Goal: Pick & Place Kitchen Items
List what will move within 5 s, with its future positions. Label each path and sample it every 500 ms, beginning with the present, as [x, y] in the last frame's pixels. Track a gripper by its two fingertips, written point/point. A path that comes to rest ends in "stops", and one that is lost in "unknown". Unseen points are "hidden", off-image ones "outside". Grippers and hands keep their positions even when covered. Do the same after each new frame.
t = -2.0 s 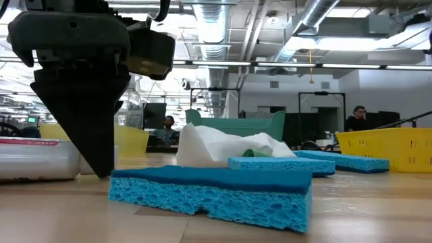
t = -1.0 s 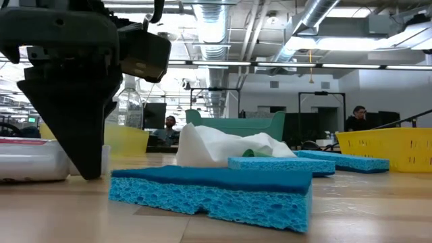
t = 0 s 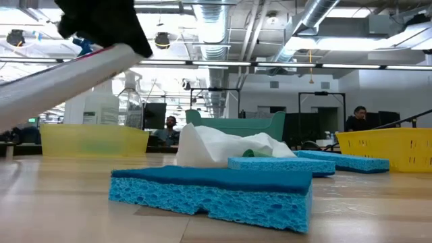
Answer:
white cleaner bottle: [51, 88] [104, 82] [121, 87] [115, 99] [108, 111] [106, 117] [107, 118] [110, 119] [113, 119] stops
robot's left gripper: [142, 62]/[149, 59] [142, 49]/[151, 49] [142, 40]/[151, 40] [123, 63]/[131, 63] [115, 79]/[123, 79] [111, 85]/[119, 86] [112, 87]/[121, 87] [114, 86]/[123, 87] [116, 84]/[129, 85] [111, 74]/[124, 74] [108, 61]/[121, 58]

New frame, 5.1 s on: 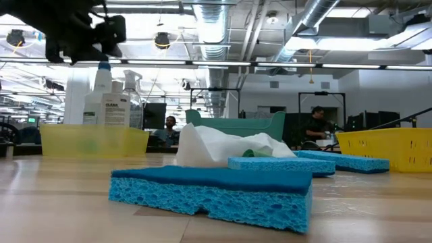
robot's left gripper: [109, 57]/[121, 54] [107, 38]/[115, 31] [90, 9]/outside outside outside outside outside outside [250, 99]/[253, 97] [240, 142]/[243, 143] [236, 161]/[238, 163]

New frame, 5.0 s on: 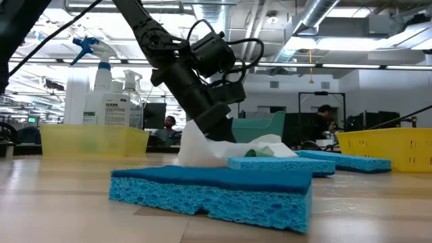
white paper towel: [231, 149] [232, 149] [242, 113] [246, 63] [248, 59] [245, 90] [237, 112] [230, 121] [228, 126] stops
robot's left gripper: [236, 161]/[238, 163] [236, 161]/[236, 161] [245, 88]/[245, 88] [248, 39]/[248, 39] [244, 36]/[244, 36] [244, 78]/[244, 78] [234, 103]/[234, 103] [226, 112]/[226, 113] [225, 112]/[227, 113] [226, 110]/[232, 114] [228, 107]/[233, 110]

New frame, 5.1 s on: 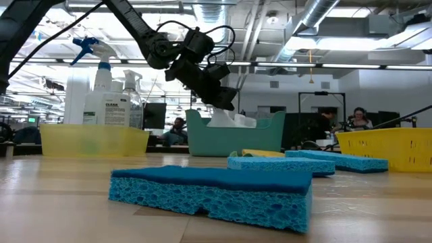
robot's left gripper: [229, 106]/[232, 108] [233, 100]/[233, 100] [244, 108]/[244, 108] [240, 119]/[240, 119] [242, 108]/[242, 108] [258, 60]/[259, 59] [255, 49]/[255, 45] [233, 70]/[229, 63] [191, 48]/[187, 43] [147, 25]/[149, 21] [135, 20]/[130, 10]
robot's right gripper: outside outside outside outside outside outside outside outside outside outside [312, 59]/[281, 71]

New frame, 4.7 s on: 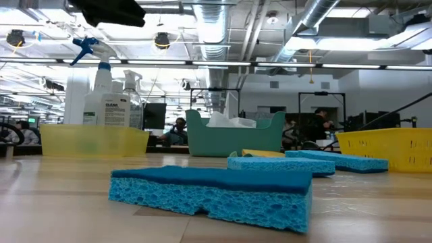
blue sponge: [281, 167] [281, 167] [281, 167] [281, 167] [281, 167] [281, 167] [281, 167] [272, 165] [282, 150] [312, 89] [359, 78]
robot's left gripper: [144, 25]/[145, 17] [128, 13]/[120, 0] [120, 2]/outside [120, 1]/outside outside outside outside stops
robot's right gripper: outside [316, 140]/[284, 127] [289, 147]/[276, 136] [288, 111]/[287, 112] [304, 130]/[313, 136] [306, 140]/[321, 147] [306, 148]/[323, 155] [301, 167]/[313, 172] [317, 158]/[318, 158] [343, 92]/[343, 92] [369, 76]/[369, 76]

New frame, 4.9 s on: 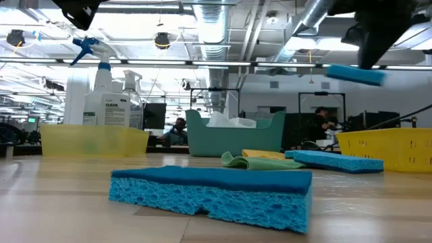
blue sponge: [355, 75] [372, 91] [386, 108] [385, 129] [381, 132] [381, 132] [383, 141] [387, 157] stops
robot's right gripper: [362, 75]/[362, 75] [374, 81]/[374, 81] [367, 96]/[367, 96] [379, 119]/[379, 119] [377, 122]/[377, 122] [378, 122]/[378, 122] [385, 121]/[377, 121] [348, 96]/[341, 96] [309, 61]/[311, 68] [304, 50]/[309, 60] [312, 124]/[319, 125]

